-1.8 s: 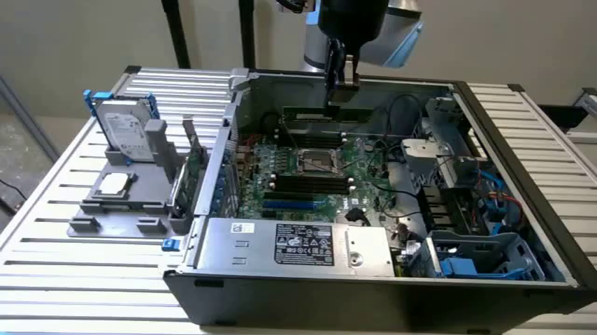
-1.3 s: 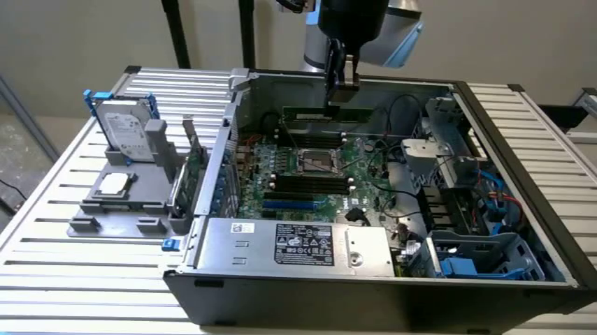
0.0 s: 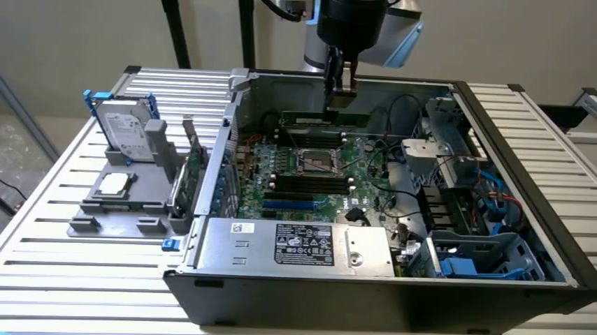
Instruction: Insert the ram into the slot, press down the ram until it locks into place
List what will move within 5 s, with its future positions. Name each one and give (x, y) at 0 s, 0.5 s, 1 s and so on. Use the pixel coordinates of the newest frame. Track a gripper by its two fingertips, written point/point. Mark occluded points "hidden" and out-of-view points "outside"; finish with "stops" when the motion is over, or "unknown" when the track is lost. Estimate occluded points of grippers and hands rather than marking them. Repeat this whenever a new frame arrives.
green RAM stick: (326, 120) (324, 124) (323, 128) (322, 133) (321, 139) (320, 144) (320, 150) (318, 155) (317, 160) (316, 165) (315, 169)
gripper: (329, 117)/(329, 118) (328, 121)/(328, 122) (326, 125)/(327, 127) (325, 130)/(325, 131) (324, 135)/(324, 136) (324, 141)/(324, 143) (323, 149)/(323, 150) (322, 154)/(322, 155) (319, 158)/(319, 160) (318, 162)/(318, 164) (317, 166)/(317, 168)

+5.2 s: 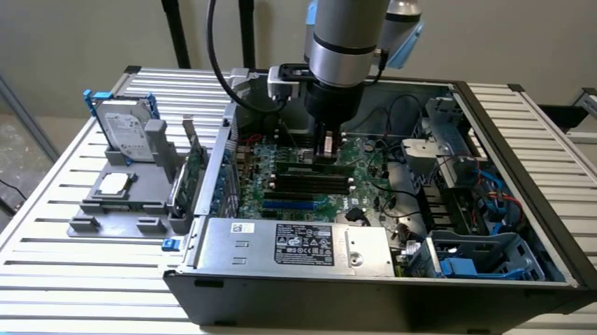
gripper: (317, 168)/(317, 169) (316, 172)/(316, 173) (316, 175)/(316, 177) (315, 177)/(315, 179) stops

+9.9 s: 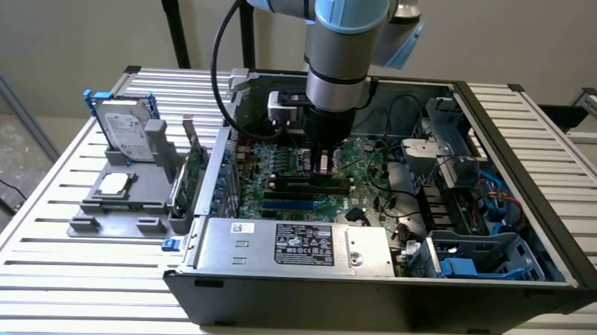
gripper: (313, 183)/(313, 185) (313, 182)/(313, 186) (314, 174)/(314, 181) (315, 171)/(315, 178) (315, 174)/(315, 174) (315, 174)/(315, 174) (315, 174)/(315, 174) (315, 174)/(315, 174) (314, 177)/(314, 177) (314, 180)/(314, 180) (313, 182)/(313, 183)

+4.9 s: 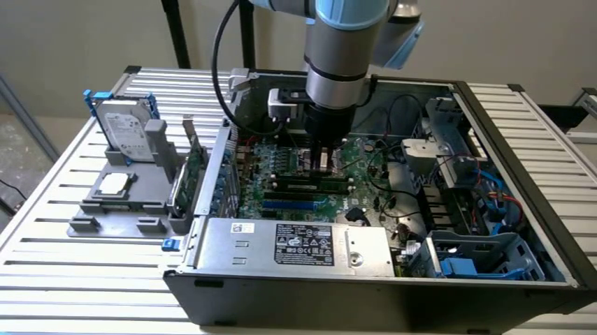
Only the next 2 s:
gripper: (313, 182)/(313, 182) (314, 179)/(314, 179) (317, 172)/(317, 173) (320, 167)/(320, 167) (320, 167)/(320, 167)

